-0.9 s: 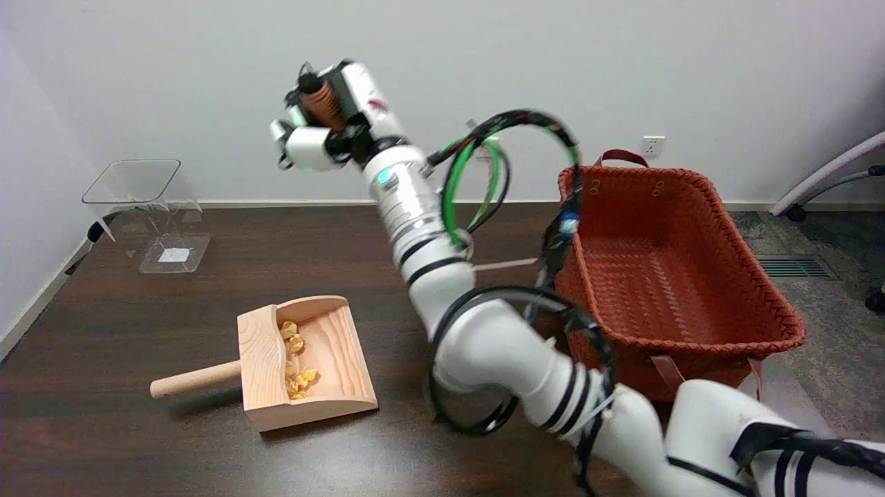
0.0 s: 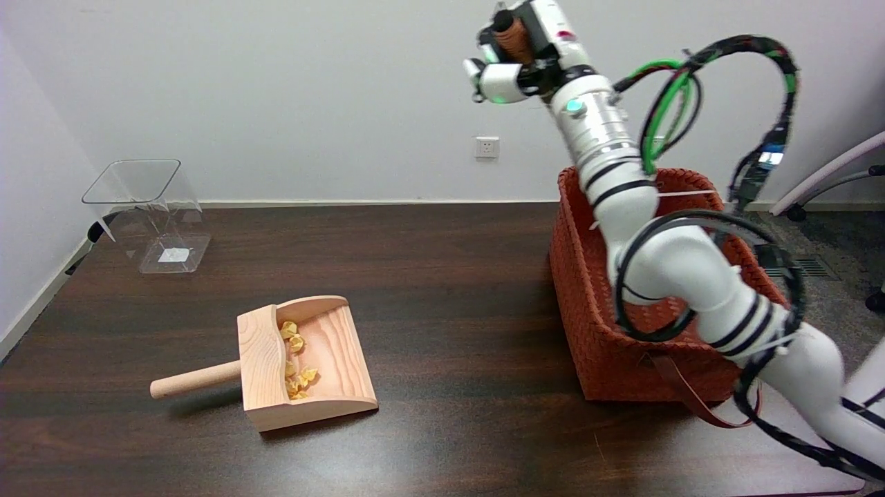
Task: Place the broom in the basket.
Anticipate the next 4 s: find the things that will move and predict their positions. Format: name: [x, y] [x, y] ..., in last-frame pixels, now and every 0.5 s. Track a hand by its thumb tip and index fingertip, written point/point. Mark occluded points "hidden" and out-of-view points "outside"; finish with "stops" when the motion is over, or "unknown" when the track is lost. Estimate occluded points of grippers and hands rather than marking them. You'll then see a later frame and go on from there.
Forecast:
small straw broom: [567, 126] [593, 149] [618, 173] [610, 206] [594, 228] [590, 240] [590, 249] stops
white five-fingered robot hand: [469, 64]/[485, 37] [505, 90]/[524, 66] [542, 116]/[562, 95] [540, 148]/[560, 128] [527, 170]/[545, 151] [524, 184]/[546, 141] [526, 190]/[555, 122] [540, 168]/[582, 86] [557, 137]/[614, 48]

